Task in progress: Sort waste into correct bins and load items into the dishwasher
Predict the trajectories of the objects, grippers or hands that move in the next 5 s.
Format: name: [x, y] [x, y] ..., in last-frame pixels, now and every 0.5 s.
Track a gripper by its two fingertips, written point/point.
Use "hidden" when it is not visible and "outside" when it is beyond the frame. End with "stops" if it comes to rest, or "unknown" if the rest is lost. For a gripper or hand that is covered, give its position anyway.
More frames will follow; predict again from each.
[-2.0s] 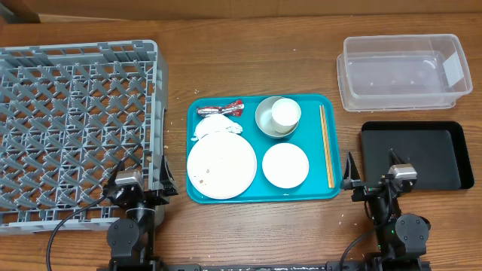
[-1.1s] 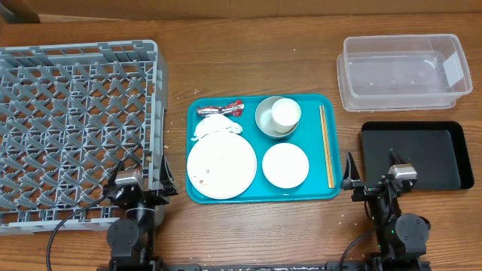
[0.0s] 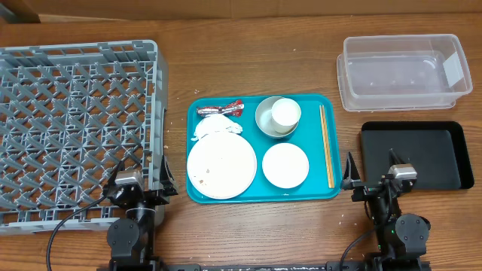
robot's left gripper: [123, 162]/[163, 157] [123, 162]/[163, 157] [166, 159]/[191, 162] [153, 145]/[174, 160] [149, 133]/[186, 119] [206, 141]/[246, 140] [262, 134]/[303, 144] [287, 146]/[315, 155] [293, 167]/[311, 174] [295, 179]/[309, 185] [297, 179]/[300, 180]

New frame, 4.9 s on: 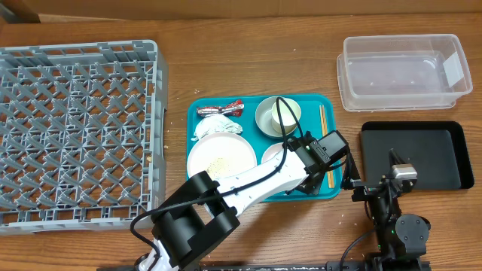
pale pink bowl: [284, 165] [287, 166] [218, 137] [139, 103] [67, 78] [62, 79] [71, 76] [71, 80] [61, 89] [64, 101] [66, 106]
robot's left gripper: [295, 179]/[302, 181] [308, 176]/[308, 176] [260, 96]/[261, 96] [115, 53]/[115, 53] [58, 73]/[58, 73] [57, 77]/[57, 77] [67, 77]/[67, 77] [78, 78]/[78, 78] [49, 92]/[49, 92] [48, 105]/[37, 90] outside

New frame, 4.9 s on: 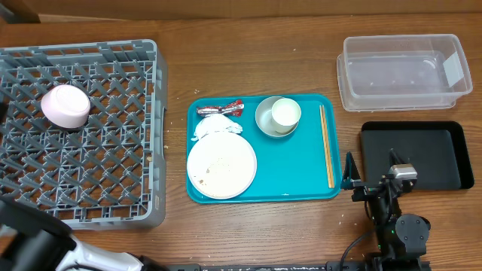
robot's left gripper: outside/[5, 106] [60, 80]/[60, 80] [71, 104]/[71, 104] [45, 126]/[45, 126] [84, 70]/[85, 69] [235, 74]/[261, 82] [285, 105]/[306, 123] [293, 118]/[303, 128] [293, 122]/[299, 128] [297, 112]/[297, 112] [143, 49]/[143, 49]

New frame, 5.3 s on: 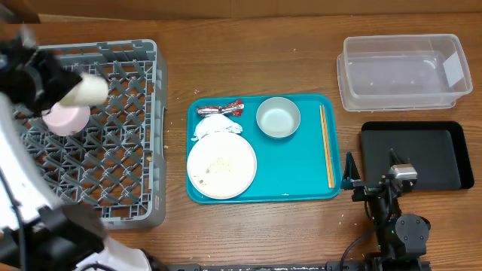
white cup: [85, 90] [81, 118] [77, 136] [72, 150] [70, 155] stops
robot's left gripper: [80, 80]/[80, 80] [65, 120]/[64, 119] [58, 130]/[58, 130] [46, 162]/[34, 147] [9, 140]/[8, 139] [82, 132]/[82, 132] [74, 147]/[74, 147] [32, 177]/[32, 177] [44, 141]/[44, 141] [61, 153]/[61, 153] [61, 151]/[61, 151]

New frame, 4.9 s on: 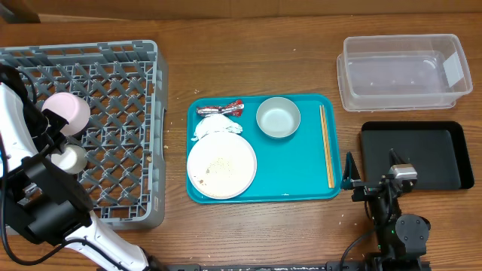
grey bowl: [278, 117] [278, 117] [278, 117] [278, 117] [278, 117] [278, 117] hidden [76, 26] [74, 38] [85, 48] [76, 54]
robot's left gripper: [62, 153]/[62, 153] [56, 145]/[56, 145] [56, 106]/[57, 104] [214, 73]/[242, 80] [280, 111]/[301, 129] [290, 132]/[290, 132] [252, 45]/[253, 45] [74, 13]/[74, 13] [79, 28]/[79, 28] [83, 39]/[83, 39] [68, 49]/[68, 47]

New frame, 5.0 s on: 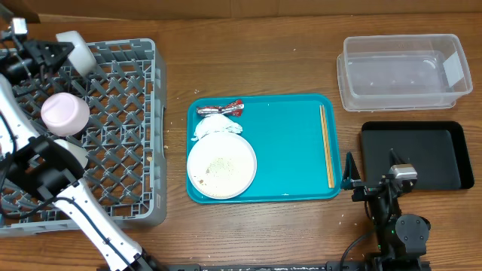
grey bowl: [77, 53] [69, 75] stops
robot's left gripper: [71, 47]/[71, 45] [31, 79]/[31, 73] [50, 71]/[50, 71] [67, 72]/[67, 72] [62, 80]/[62, 79] [69, 88]/[69, 88] [38, 46]/[38, 46] [56, 64]/[67, 56] [130, 51]/[140, 27] [233, 81]/[270, 82] [301, 105]/[330, 110]

